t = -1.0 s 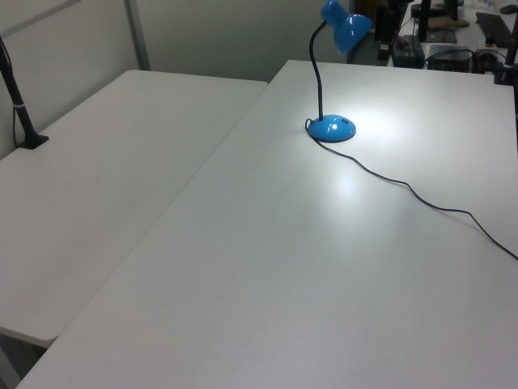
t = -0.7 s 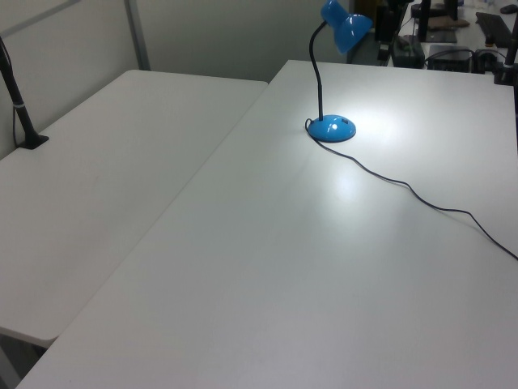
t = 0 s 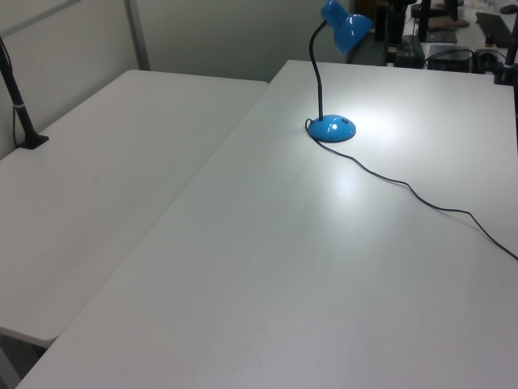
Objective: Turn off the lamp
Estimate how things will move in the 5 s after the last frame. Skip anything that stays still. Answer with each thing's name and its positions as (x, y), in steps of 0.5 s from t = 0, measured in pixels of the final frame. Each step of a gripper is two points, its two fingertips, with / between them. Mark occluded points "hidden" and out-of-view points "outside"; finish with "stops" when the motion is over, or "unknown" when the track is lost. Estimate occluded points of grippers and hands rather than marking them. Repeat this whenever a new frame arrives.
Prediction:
gripper: (388, 50)/(388, 63) (395, 61)/(403, 74) (381, 94)/(381, 95) (365, 114)/(365, 114) (362, 110)/(362, 110) (357, 110)/(357, 110) (350, 113)/(350, 113) (348, 119)/(348, 119) stops

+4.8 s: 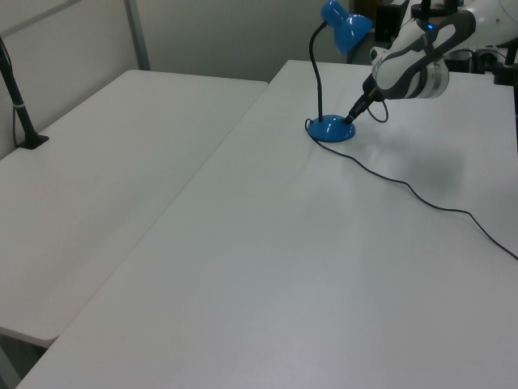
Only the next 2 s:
gripper: (348, 121)/(348, 122) (354, 122)/(354, 122) (380, 111)/(380, 114) (413, 62)/(412, 66) (400, 41)/(394, 54)

